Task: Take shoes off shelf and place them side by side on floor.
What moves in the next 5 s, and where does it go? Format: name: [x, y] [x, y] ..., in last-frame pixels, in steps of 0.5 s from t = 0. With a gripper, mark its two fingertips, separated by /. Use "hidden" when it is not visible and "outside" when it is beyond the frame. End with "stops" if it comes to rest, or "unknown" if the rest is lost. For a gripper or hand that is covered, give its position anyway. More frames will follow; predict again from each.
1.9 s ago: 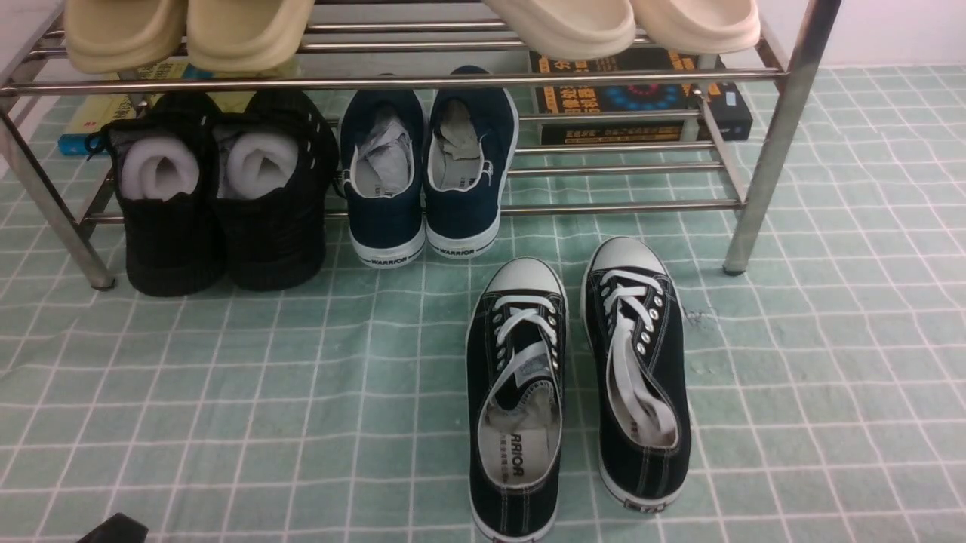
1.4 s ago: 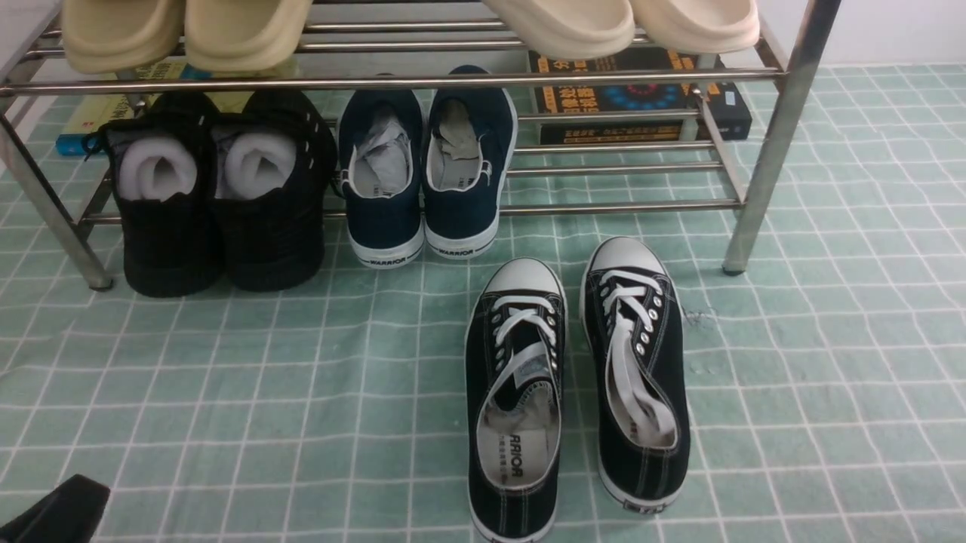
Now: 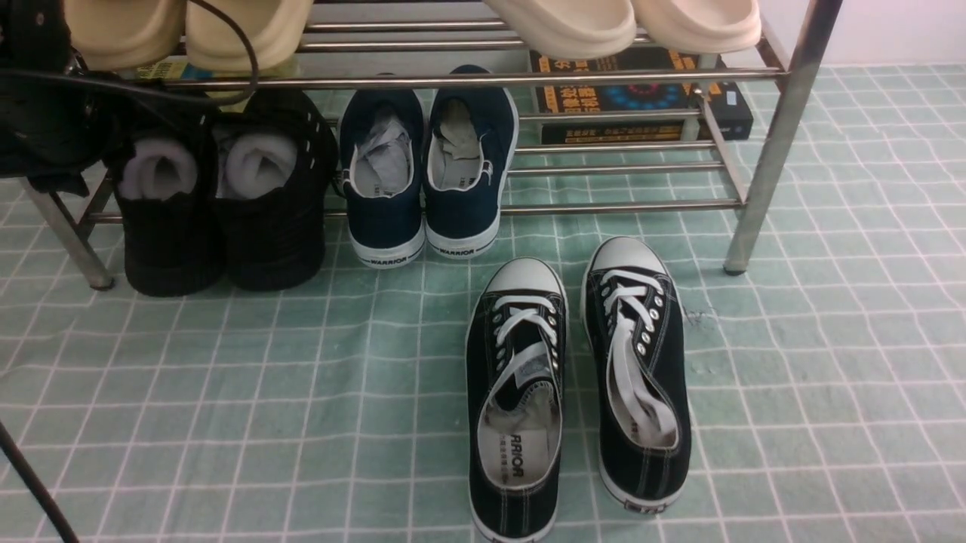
black knit sneaker: [169, 193] [161, 201] [137, 223] [79, 304] [120, 394] [128, 424] stops
black knit sneaker: [273, 189] [273, 189] [273, 189] [273, 189] [273, 189] [273, 189] [273, 189] [273, 189] [273, 189] [271, 195] [256, 230]
robot's left gripper: [84, 184]/[115, 171] [103, 221]/[147, 205] [74, 212]/[76, 212] outside [34, 421]/[37, 420] [32, 454]/[79, 430] outside outside [168, 170]/[216, 155] [214, 211]/[257, 200] [193, 216]/[194, 215]

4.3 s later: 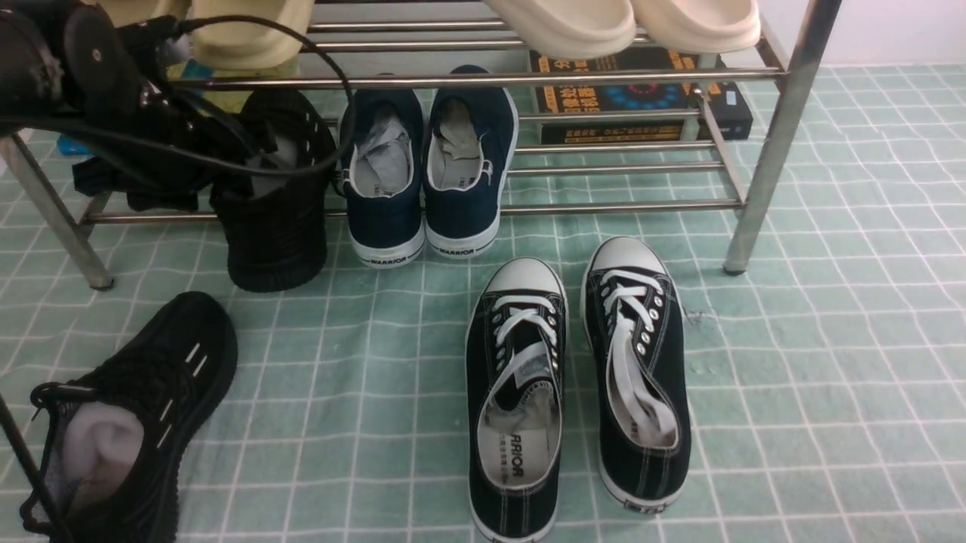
black knit sneaker: [273, 189] [265, 207] [228, 300] [249, 371] [255, 404] [255, 419] stops
robot's left gripper: [200, 198]/[249, 185] [228, 222]/[230, 221] [150, 268]/[152, 267] [190, 400]/[192, 399] [177, 403]/[215, 385] outside/[27, 302] outside [41, 465]/[42, 465] [46, 530]/[49, 530] outside outside

